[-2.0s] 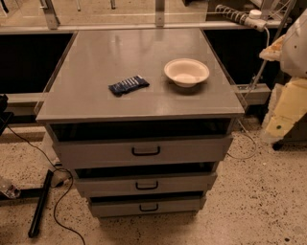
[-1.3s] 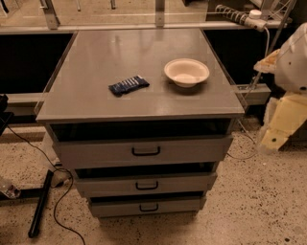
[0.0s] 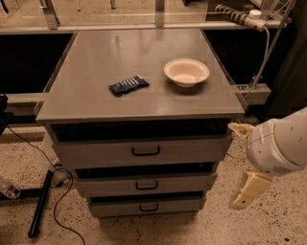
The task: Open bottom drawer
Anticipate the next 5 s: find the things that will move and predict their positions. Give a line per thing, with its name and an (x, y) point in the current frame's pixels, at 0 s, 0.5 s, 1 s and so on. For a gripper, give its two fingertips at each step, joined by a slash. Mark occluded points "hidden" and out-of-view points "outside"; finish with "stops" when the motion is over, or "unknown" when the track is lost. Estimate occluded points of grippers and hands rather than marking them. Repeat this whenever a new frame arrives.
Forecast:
robot gripper: (228, 125)/(232, 207) (220, 136)/(227, 215) (213, 146)/(222, 223) (212, 158)/(221, 229) (212, 164)/(219, 233) (210, 169)/(216, 236) (204, 177)/(211, 239) (204, 185)/(209, 242) (207, 192)/(209, 243) (205, 195)/(208, 243) (198, 194)/(201, 243)

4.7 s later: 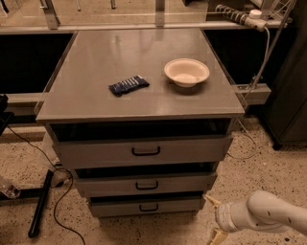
robot gripper: (205, 195)/(208, 243) (195, 193)/(198, 242) (190, 193)/(193, 241) (189, 194)/(190, 240) (188, 195)/(190, 240) (186, 195)/(189, 239) (184, 193)/(186, 236) (182, 192)/(183, 233) (183, 192)/(184, 231) (184, 192)/(183, 229) (183, 194)/(182, 222)

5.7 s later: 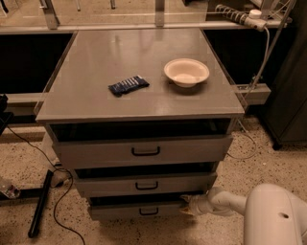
gray drawer with black handle: (148, 207) (148, 208) (148, 209) (148, 210) (148, 212) (148, 214) (149, 219) stops
robot gripper: (180, 197)/(180, 210) (180, 198)/(180, 211) (180, 200)/(180, 213) (180, 201)/(181, 220) (184, 203)/(184, 228) (188, 208)/(188, 229) (189, 217)/(189, 229) (190, 220)/(190, 231) (190, 220)/(190, 231) (188, 216)/(189, 234) (189, 215)/(189, 237)

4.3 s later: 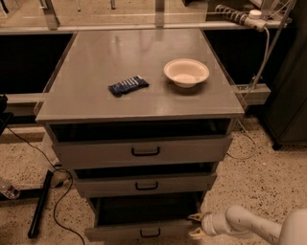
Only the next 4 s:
gray drawer with black handle: (149, 220) (149, 220) (149, 223) (149, 226) stops
robot gripper: (188, 217)/(189, 234) (189, 215)/(189, 236) (190, 219)/(191, 238) (192, 224)/(192, 240) (193, 229)/(194, 243) (194, 231)/(195, 243) (194, 231)/(194, 243) (195, 226)/(195, 243) (199, 215)/(198, 243)

